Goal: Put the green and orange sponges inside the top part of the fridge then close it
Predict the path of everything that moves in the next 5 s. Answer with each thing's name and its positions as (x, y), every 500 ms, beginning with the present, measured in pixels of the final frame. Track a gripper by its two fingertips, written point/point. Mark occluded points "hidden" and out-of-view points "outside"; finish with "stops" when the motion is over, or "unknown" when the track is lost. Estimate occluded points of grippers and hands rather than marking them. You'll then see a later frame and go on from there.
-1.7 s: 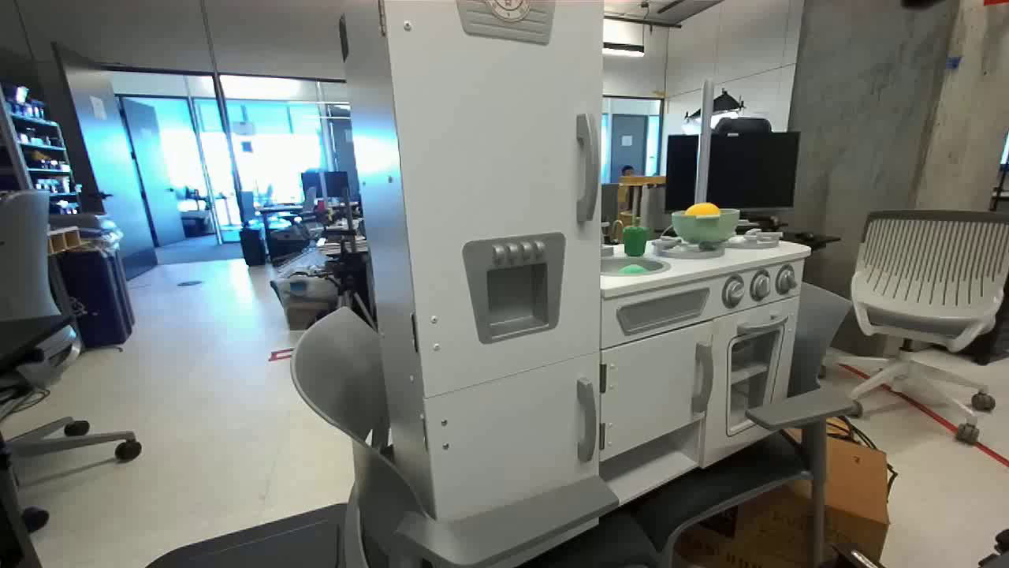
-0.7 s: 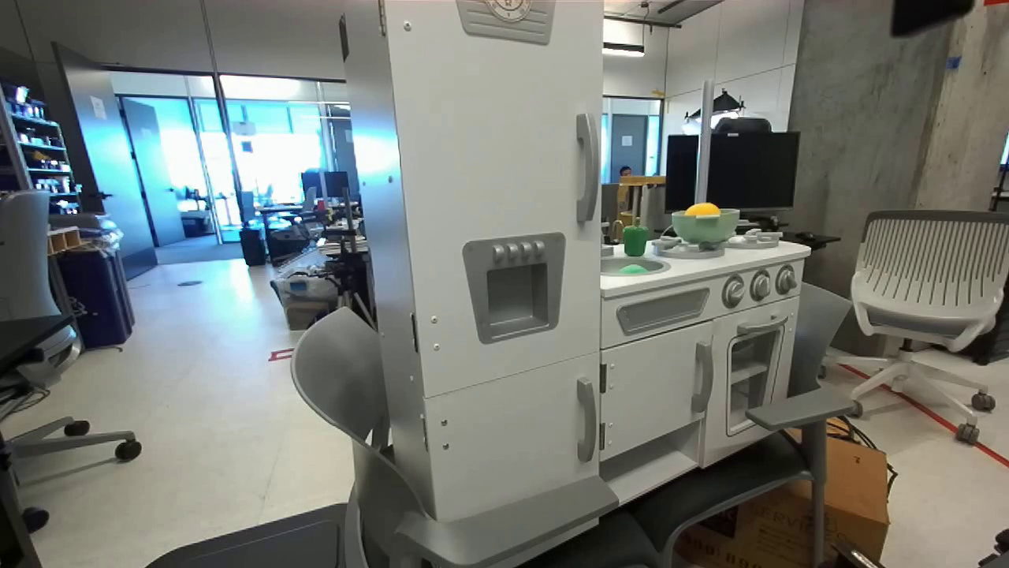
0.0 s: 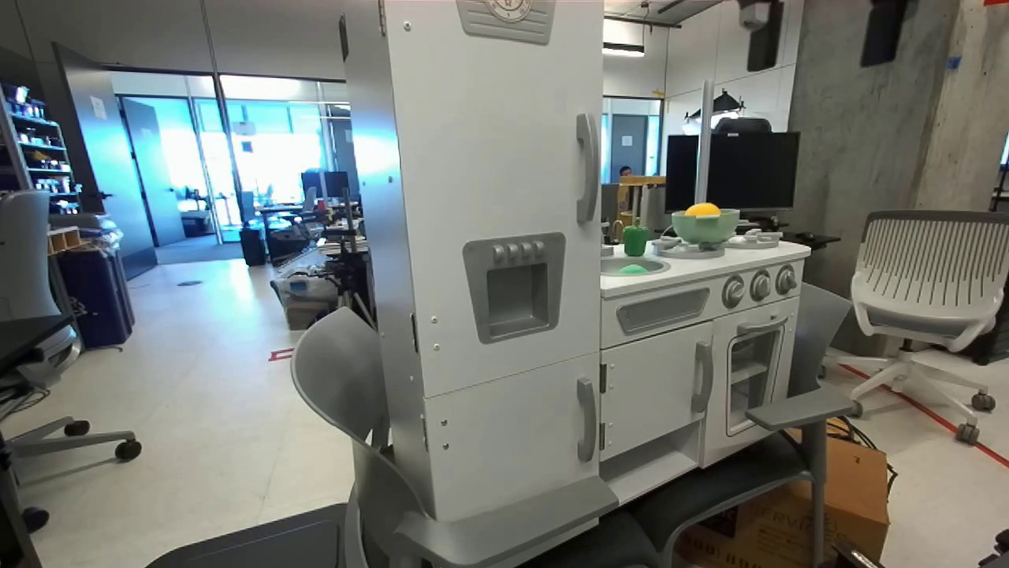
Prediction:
tall white toy fridge door: (501, 181) (501, 181) (501, 181) (501, 181) (501, 181) (501, 181) (504, 181) (511, 184) (518, 192) (491, 213) (353, 233)
gripper: (874, 64)/(764, 69) (709, 109)/(629, 106) (646, 142)/(576, 150) (634, 164)/(571, 172) (628, 166)/(566, 173) (610, 174)/(574, 179) (596, 177)/(585, 179) (613, 178)/(600, 179) (622, 177)/(606, 178) (590, 236)/(522, 244) (502, 281)/(170, 327)

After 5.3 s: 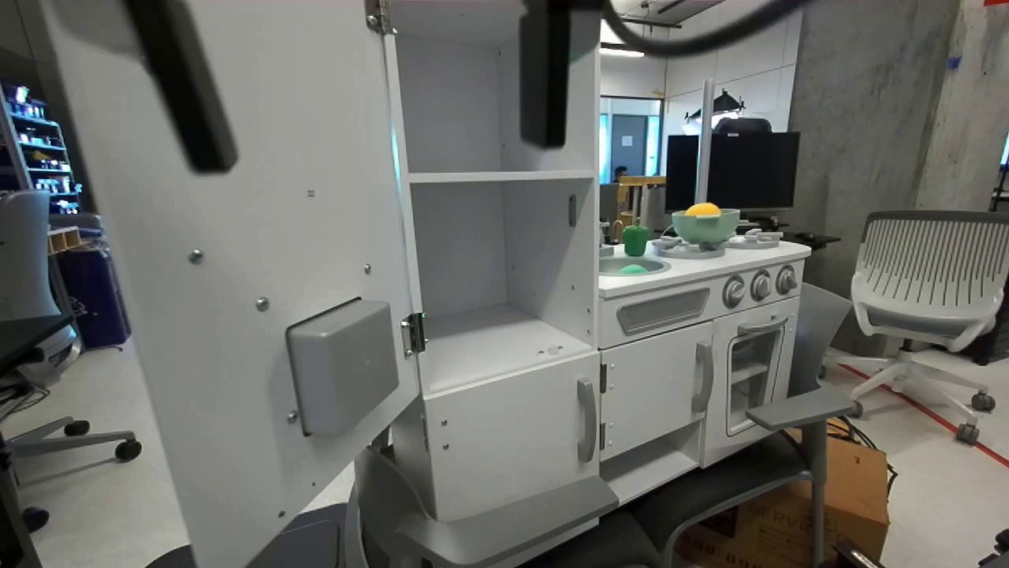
tall white toy fridge door: (244, 237) (208, 218) (213, 222) (205, 217) (205, 216) (205, 216) (210, 220) (223, 231) (214, 224) (204, 216) (205, 217)
gripper: (528, 151)/(235, 173) outside outside/(729, 7) (810, 59)/(745, 75) (717, 171)/(665, 177) (657, 230)/(608, 233) (661, 243)/(619, 247) (660, 263)/(621, 267) (649, 260)/(612, 264) (649, 272)/(612, 277) (647, 283)/(614, 287)

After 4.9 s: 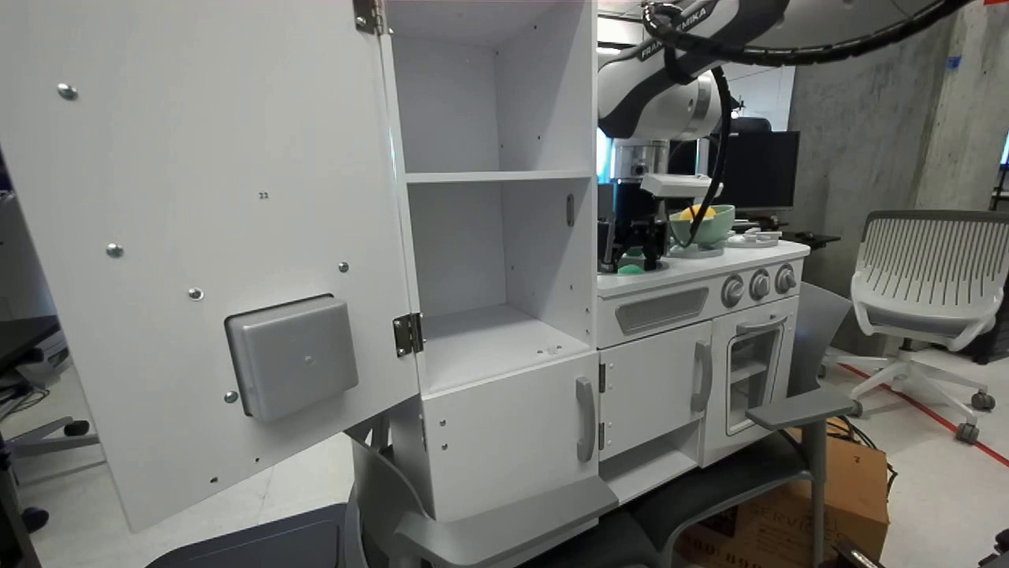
round green sponge: (632, 273) (627, 270) (629, 241) (643, 176) (650, 134) (654, 102) (667, 72) (699, 18) (676, 0) (613, 1) (564, 11)
gripper: (649, 281)/(613, 286) (639, 286)/(621, 288) (634, 248)/(625, 249) (655, 175)/(648, 175) (675, 130)/(670, 130) (648, 108)/(645, 108) (676, 79)/(676, 77) (708, 20)/(711, 11) outside outside (575, 17)/(566, 15)

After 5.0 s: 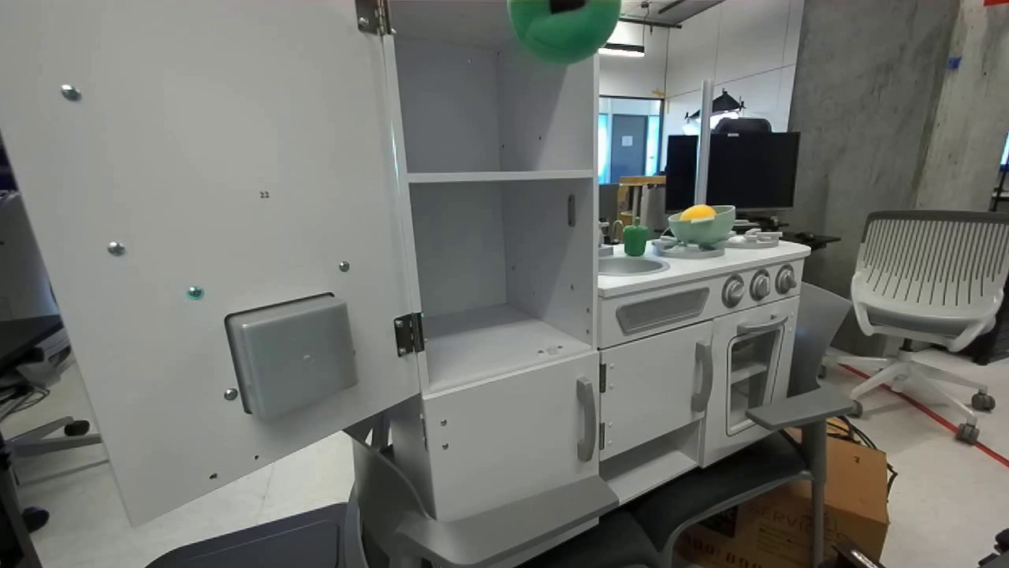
round green sponge: (564, 11) (608, 31) (651, 50) (600, 20) (528, 64) (491, 99) (482, 140) (486, 149) stops
gripper: (575, 17)/(566, 15) (602, 158)/(588, 163) (680, 108)/(665, 110) (610, 10)/(594, 9) (532, 69)/(519, 70) (497, 107)/(477, 109) (508, 98)/(452, 101) (514, 100)/(446, 104) (561, 70)/(487, 77) outside outside

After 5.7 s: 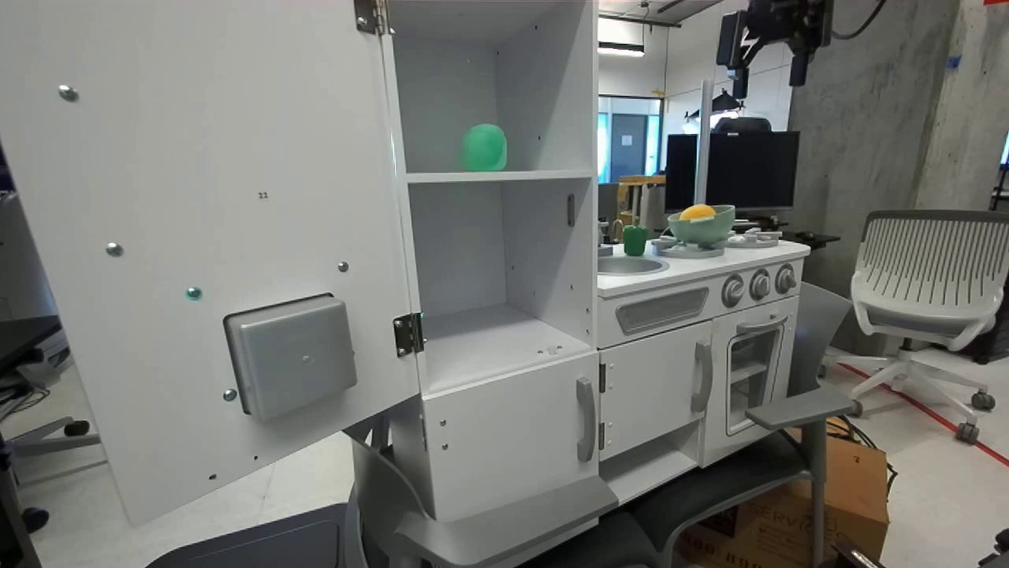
gripper: (795, 86)/(741, 98) (738, 130)/(685, 136) (707, 162)/(659, 167) (684, 182)/(637, 187) (686, 196)/(644, 204) (683, 212)/(642, 221) (694, 204)/(653, 216) (721, 199)/(678, 214) (744, 199)/(699, 214) stops

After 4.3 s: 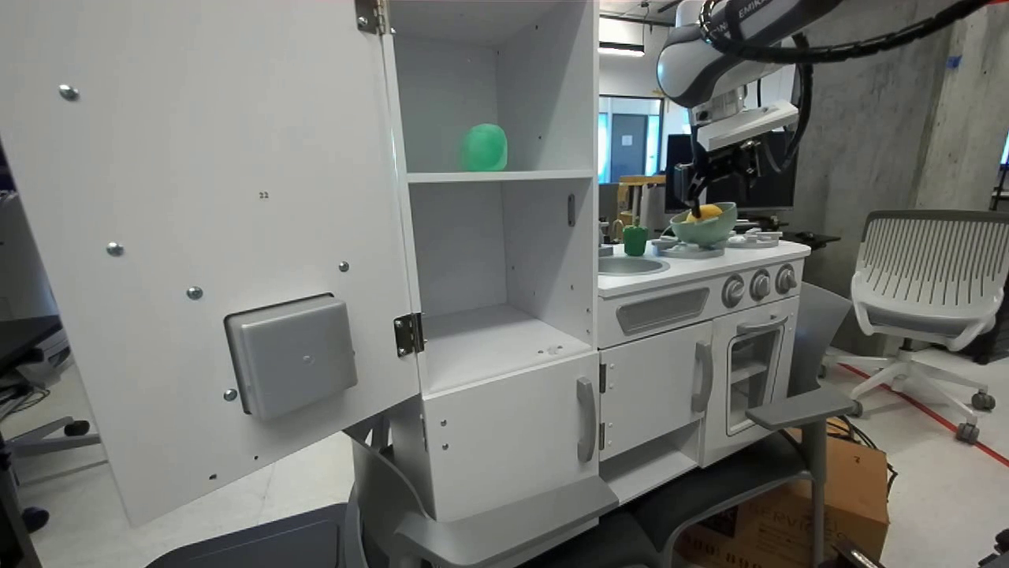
round orange sponge: (705, 215) (705, 215) (703, 215) (703, 215) (703, 215) (703, 215) (704, 215) (705, 213) (708, 205) (711, 198) (709, 163)
gripper: (745, 200)/(700, 215) (743, 200)/(698, 215) (741, 202)/(695, 219) (735, 200)/(691, 218) (734, 200)/(691, 218) (733, 196)/(690, 213) (735, 194)/(692, 211) (726, 202)/(698, 213) (715, 209)/(709, 211) (718, 202)/(713, 204) (714, 151)/(709, 152)

